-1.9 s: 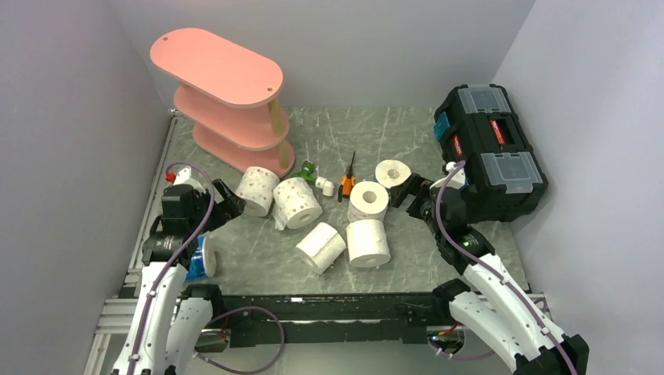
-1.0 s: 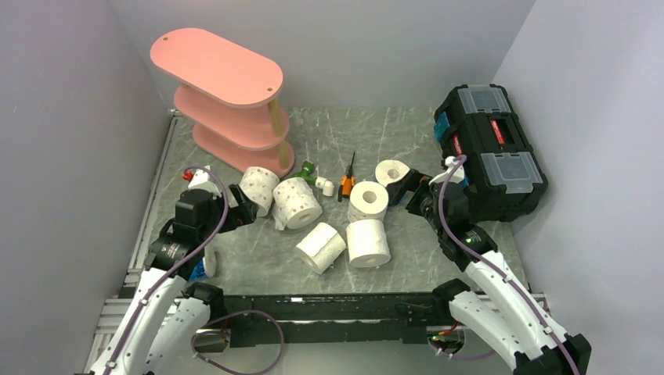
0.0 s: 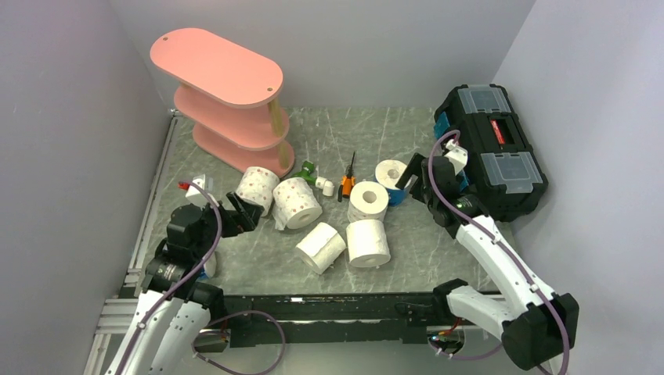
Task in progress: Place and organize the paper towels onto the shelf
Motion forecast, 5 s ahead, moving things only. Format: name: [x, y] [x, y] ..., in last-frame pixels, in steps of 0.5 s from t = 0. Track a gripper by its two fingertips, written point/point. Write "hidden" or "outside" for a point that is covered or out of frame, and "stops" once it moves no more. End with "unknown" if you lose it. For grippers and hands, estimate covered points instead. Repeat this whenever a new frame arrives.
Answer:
blue-wrapped paper roll: [392, 181] [392, 181] [392, 181] [391, 181] [389, 180] [388, 178] [388, 178] [390, 177] [372, 163] [347, 146] [300, 194]
robot's left gripper: [237, 212]/[262, 207] [239, 215]/[264, 211] [239, 217]/[264, 212] [240, 217]/[264, 213] [240, 219]/[264, 214] [240, 219]/[264, 214] [239, 220]/[263, 215] [235, 222]/[260, 216] [221, 216]/[248, 208] [221, 216]/[247, 207] [199, 218]/[226, 204]
robot's right gripper: [403, 177]/[431, 191] [404, 177]/[429, 191] [403, 178]/[425, 191] [398, 177]/[417, 188] [393, 173]/[414, 184] [394, 166]/[415, 178] [393, 173]/[410, 182] [396, 175]/[408, 180] [384, 151]/[397, 155] [356, 138]/[369, 139] [304, 182]/[316, 177]

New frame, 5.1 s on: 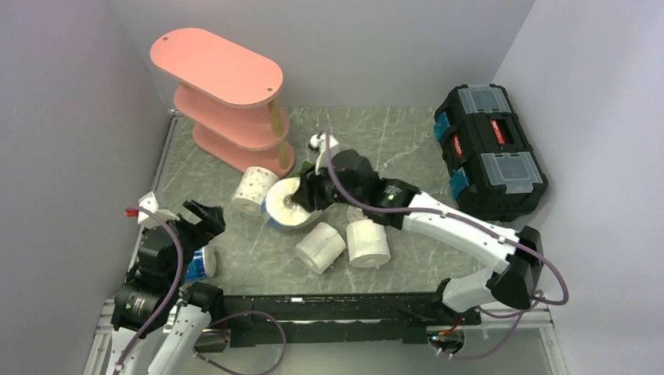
blue-wrapped paper roll: [289, 205] [275, 250] stops
robot's left gripper: [193, 223]/[219, 207] [187, 229]/[213, 211] [198, 230]/[224, 214] [200, 231]/[226, 215] [211, 225]/[236, 211] [235, 231]/[259, 221] [242, 243]/[269, 235] [245, 249]/[269, 243] [247, 250]/[270, 246] stops
robot's right gripper: [293, 197]/[304, 190] [277, 241]/[287, 233] [276, 245]/[290, 233] [269, 240]/[294, 221] [343, 194]/[376, 187] [389, 197]/[419, 205] stops

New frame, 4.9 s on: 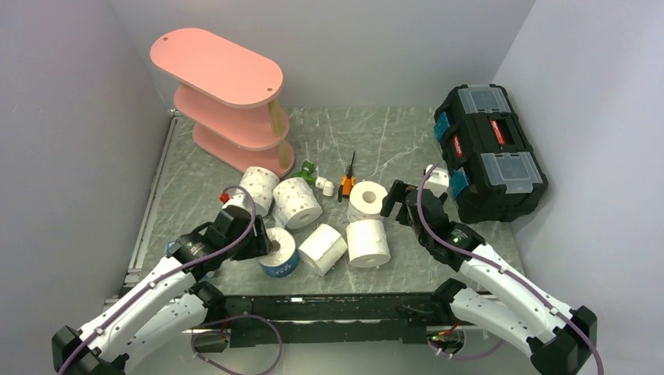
blue-wrapped paper roll: [276, 253] [276, 253] [271, 241] [259, 173] [253, 123] [247, 75] [248, 66] [247, 58] [250, 60] [248, 67] [246, 76]
robot's left gripper: [252, 249]/[271, 245] [256, 249]/[270, 246] [249, 238]/[263, 236] [233, 172]/[249, 170] [225, 101]/[241, 96] [217, 76]/[233, 70] [219, 68]/[234, 62] [221, 62]/[236, 55] [223, 63]/[238, 56] [222, 70]/[237, 64] [216, 70]/[234, 61]

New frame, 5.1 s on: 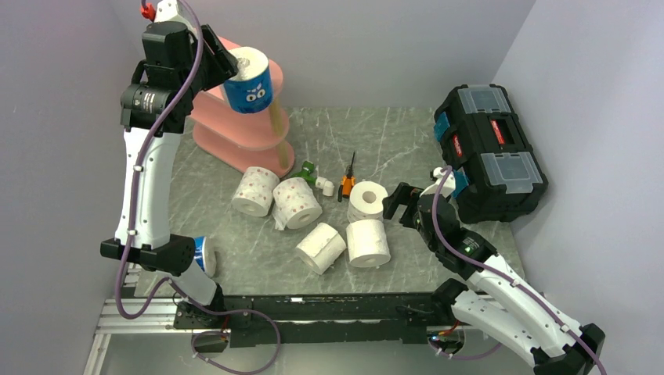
blue-wrapped paper roll: [246, 80] [246, 80] [246, 80] [246, 80] [246, 80] [246, 80] [246, 80] [244, 73] [240, 67] [236, 62] [231, 57]
robot's left gripper: [216, 68]/[235, 59] [215, 65]/[236, 55] [214, 65]/[237, 53] [197, 63]/[228, 48] [186, 93]/[225, 95] [225, 105]/[262, 112] [221, 100]/[258, 103] [223, 91]/[260, 91] [225, 84]/[262, 83] [220, 80]/[257, 78] [215, 79]/[251, 77]

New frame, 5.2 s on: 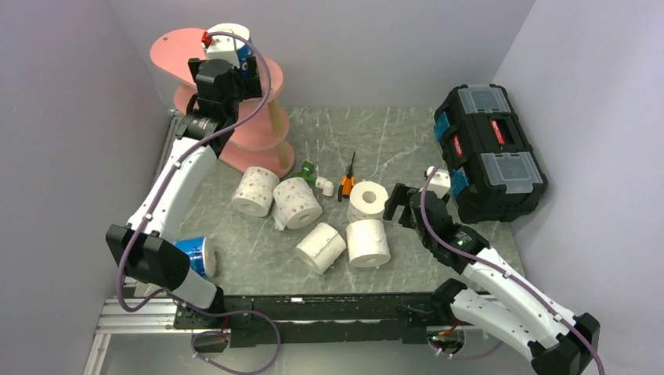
robot's left gripper: [214, 77]/[250, 75] [214, 77]/[250, 74] [202, 95]/[240, 92] [184, 176]/[217, 162] [210, 223]/[238, 208] [246, 225]/[261, 212] [245, 216]/[258, 201] [245, 213]/[258, 197] [246, 212]/[260, 196] [248, 208]/[260, 193] [250, 206]/[259, 193]
robot's right gripper: [388, 202]/[418, 208] [388, 202]/[418, 208] [388, 202]/[418, 208] [391, 200]/[420, 209] [376, 203]/[405, 207] [370, 207]/[398, 209] [373, 208]/[401, 210] [376, 208]/[405, 211] stops

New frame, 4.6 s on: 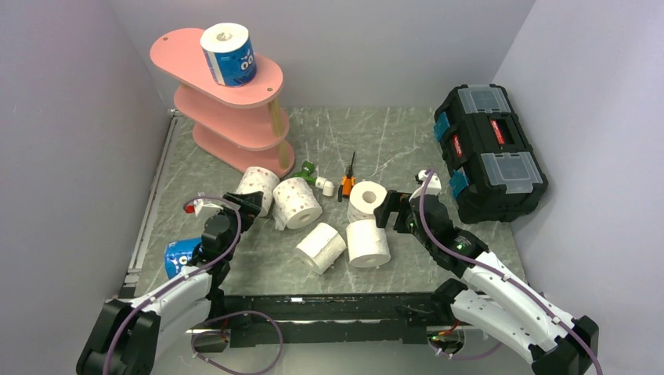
robot's left gripper: [248, 207]/[260, 192] [250, 205]/[259, 193] [251, 203]/[258, 195] [252, 201]/[256, 196] [247, 193]/[251, 190] [245, 214]/[261, 198] [251, 216]/[261, 200] [250, 214]/[260, 198] [250, 209]/[259, 195] [252, 203]/[256, 197] [248, 201]/[252, 196]

